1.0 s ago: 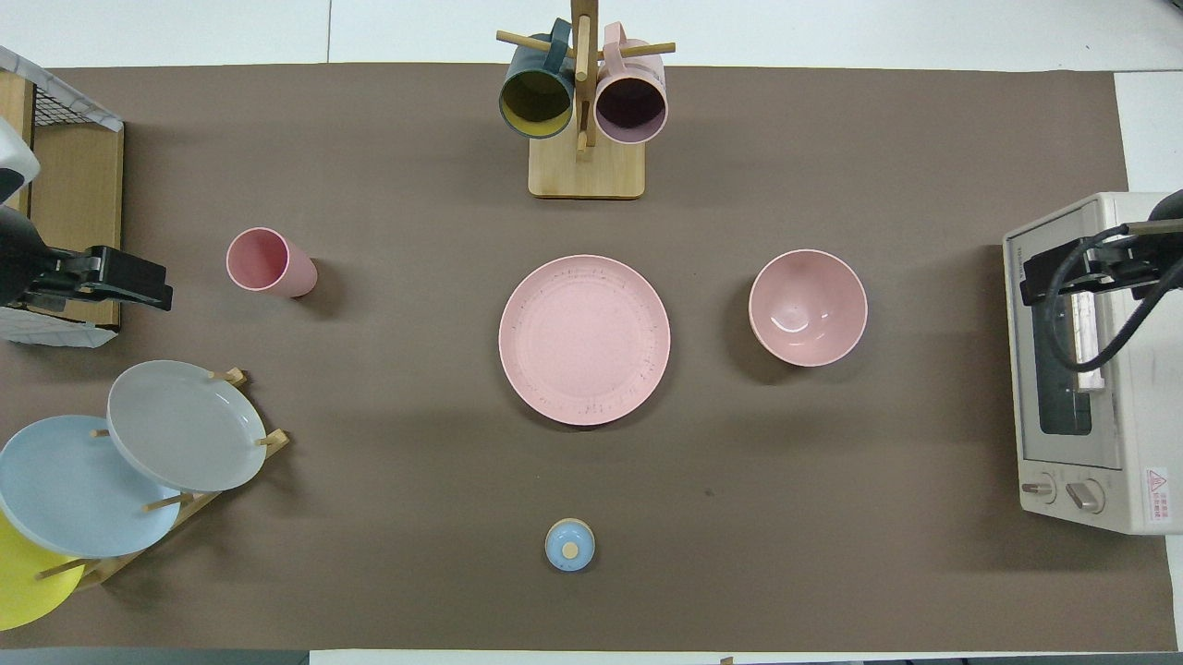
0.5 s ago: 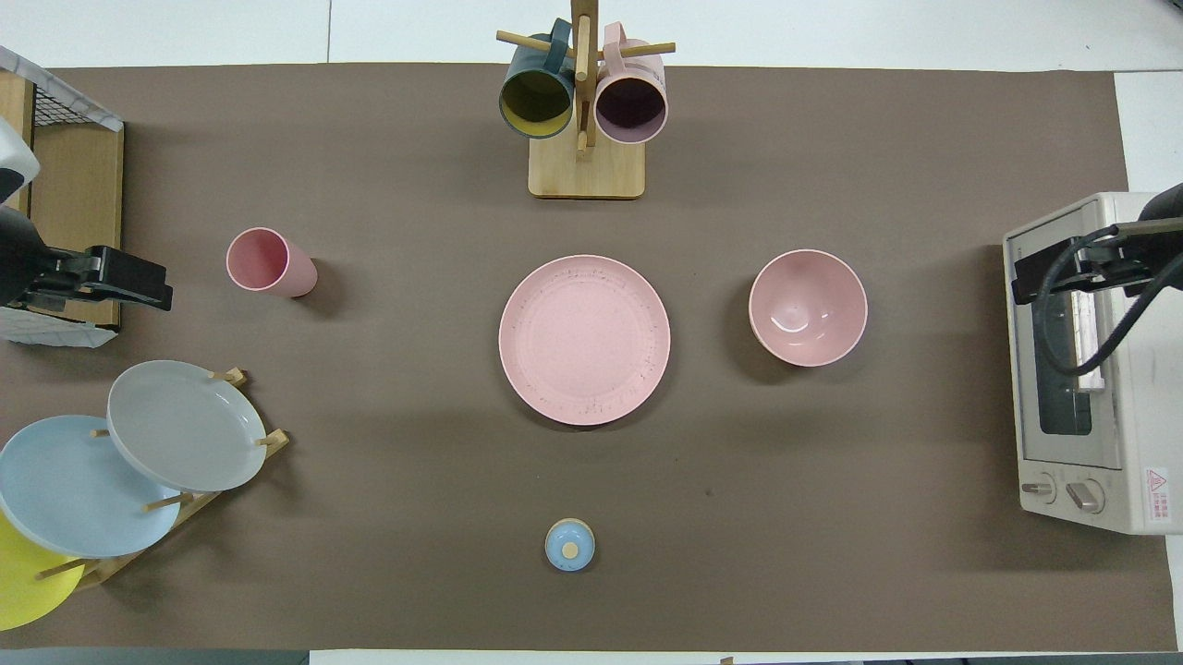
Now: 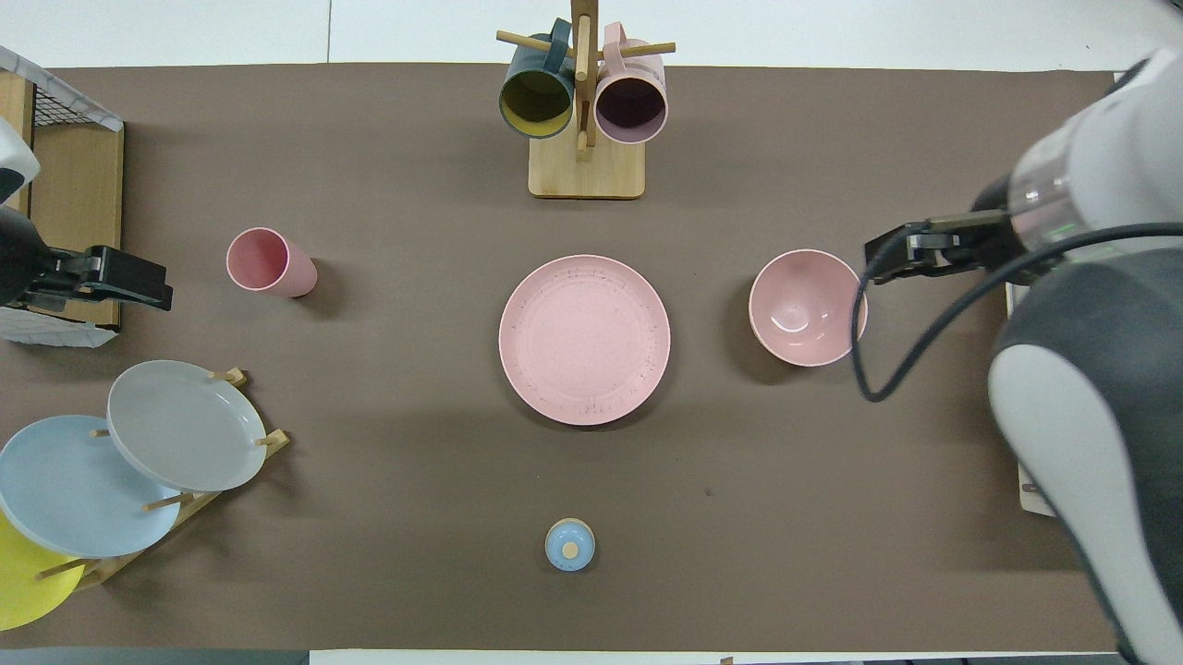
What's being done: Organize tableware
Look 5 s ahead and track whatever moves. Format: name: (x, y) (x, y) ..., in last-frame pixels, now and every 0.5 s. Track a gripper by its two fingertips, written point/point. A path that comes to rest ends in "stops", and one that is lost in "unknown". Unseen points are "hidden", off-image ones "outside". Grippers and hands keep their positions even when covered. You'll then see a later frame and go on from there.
pink bowl: (808, 307) (807, 307) (804, 308) hidden (569, 349) (580, 346) (584, 349) hidden (584, 355) stops
pink cup: (270, 262) (270, 262) (270, 262) (270, 262) (270, 262) (270, 262) (270, 262) (270, 262) (270, 262) (250, 245) (341, 259)
robot's left gripper: (159, 297)/(58, 299) (159, 297)/(58, 299) (159, 297)/(58, 299) (160, 297)/(59, 299) (179, 277)/(80, 281) (263, 218)/(186, 229) (315, 232)/(245, 241) (333, 255)/(268, 265) (309, 269)/(292, 271) (276, 237)/(273, 237) (457, 259)/(453, 261)
robot's right gripper: (869, 263)/(777, 268) (775, 317)/(706, 322) (762, 332)/(734, 336) (728, 318)/(725, 319) (524, 355)/(520, 355) (521, 342)/(518, 342) (527, 351)/(524, 351) (553, 330)/(513, 326) (786, 239)/(697, 244) (991, 282)/(896, 302) (1024, 305)/(932, 319)

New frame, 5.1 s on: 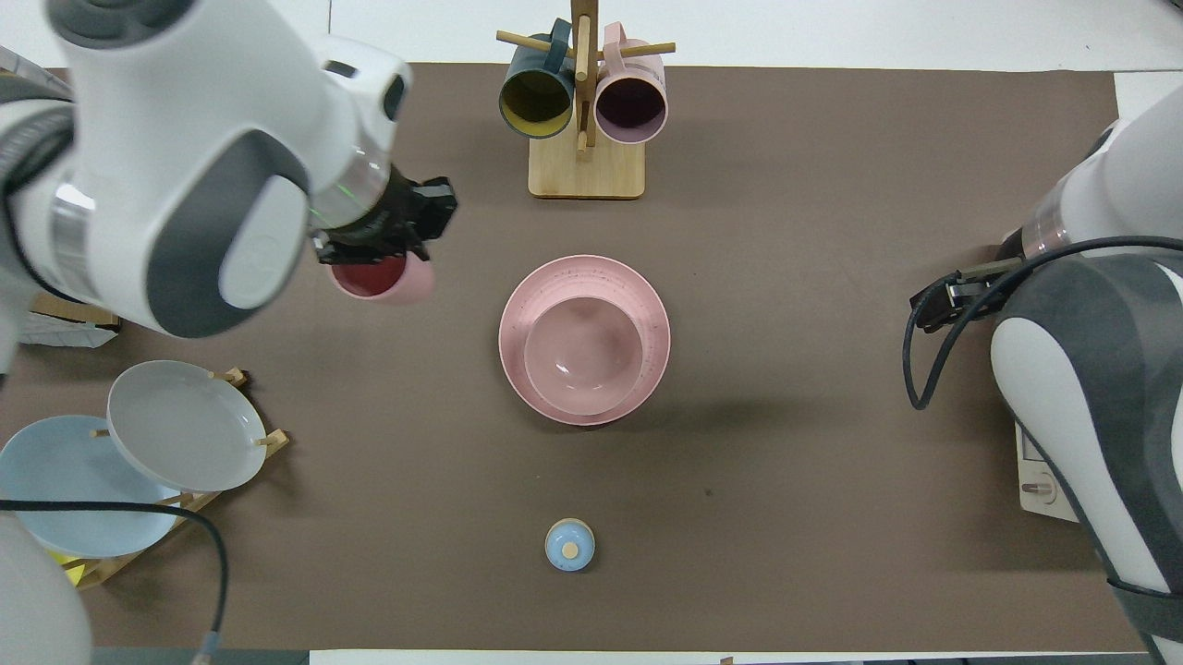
pink cup: (379, 268) hidden hidden hidden hidden (585, 352) stops
robot's left gripper: (527, 275)/(523, 277) (614, 326)/(611, 328) (608, 337)/(605, 338) (609, 340)/(601, 344) (587, 293)/(521, 323) (322, 249)/(228, 278) (217, 293)/(120, 309) (198, 302)/(99, 317) (182, 332)/(78, 345) (169, 314)/(68, 325) (165, 315)/(63, 324)
robot's right gripper: (1031, 304)/(938, 318) (1047, 304)/(954, 315) (1070, 303)/(976, 313) (1072, 300)/(977, 310) (1104, 302)/(1006, 308) stops

